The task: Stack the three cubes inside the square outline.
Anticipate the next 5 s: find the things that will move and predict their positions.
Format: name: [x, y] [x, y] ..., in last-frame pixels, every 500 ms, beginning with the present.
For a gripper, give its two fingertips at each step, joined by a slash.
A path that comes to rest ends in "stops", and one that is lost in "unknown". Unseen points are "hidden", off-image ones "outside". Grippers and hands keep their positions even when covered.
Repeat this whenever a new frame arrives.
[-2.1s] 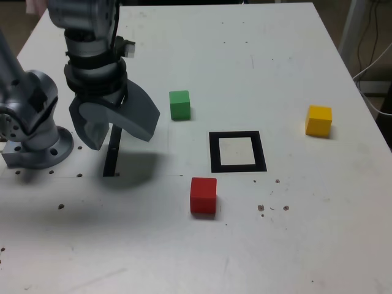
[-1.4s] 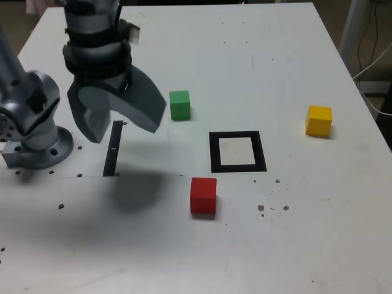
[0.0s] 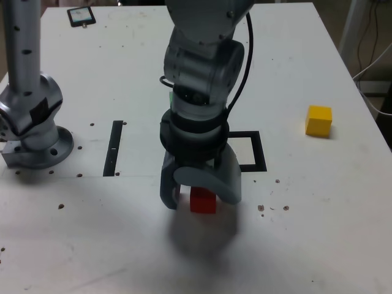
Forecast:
red cube: [203, 195] [203, 195] [201, 196] [218, 152] [230, 136] [233, 143] stops
gripper: [225, 203]/[182, 197] [212, 201]/[185, 198] [204, 202]/[192, 201] [228, 144]/[216, 144] [231, 143]/[219, 143] [244, 151]/[223, 150] [275, 150]/[222, 147] [273, 123]/[218, 117] [334, 109]/[275, 103] [352, 124]/[296, 118] [336, 126]/[292, 120]

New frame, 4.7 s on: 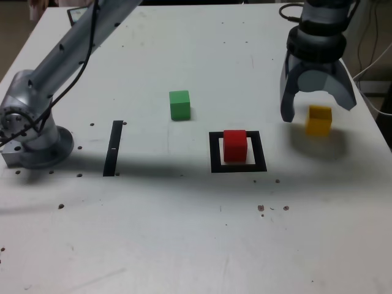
yellow cube: [318, 121] [318, 121] [313, 120] [309, 119] [300, 89] [256, 93] [242, 111] [234, 120] [232, 125] [237, 129] [238, 131]
gripper: [343, 120]/[291, 114] [333, 126]/[296, 121] [332, 126]/[301, 122] [308, 124]/[299, 122] [305, 93]/[295, 92] [258, 95]/[247, 94] [242, 118]/[231, 118] [234, 126]/[224, 125] [237, 130]/[223, 129] [276, 137]/[225, 133] [277, 133]/[222, 128]

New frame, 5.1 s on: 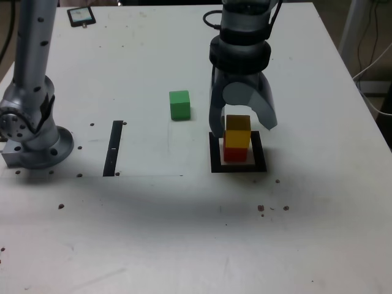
green cube: [179, 105] [179, 105] [179, 105] [179, 105] [182, 105] [182, 101] [199, 77] [232, 86] [236, 103] [239, 108] [240, 110]
gripper: [277, 133]/[222, 127] [254, 100]/[201, 97] [209, 91]/[161, 88] [206, 107]/[167, 103] [189, 113]/[171, 111] [173, 107]/[172, 107] [191, 84]/[190, 84] [223, 93]/[222, 93] [228, 110]/[226, 110] [234, 115]/[228, 114] [244, 120]/[229, 117]

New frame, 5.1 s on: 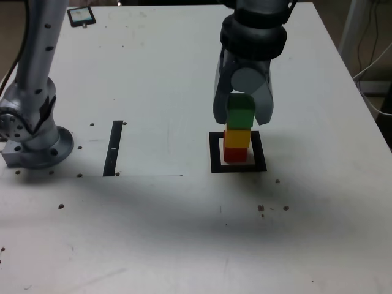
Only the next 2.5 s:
gripper: [244, 120]/[229, 117] [264, 123]/[223, 115] [279, 117]/[221, 108] [263, 82]/[200, 79] [204, 81]/[143, 77] [155, 136]/[100, 126]

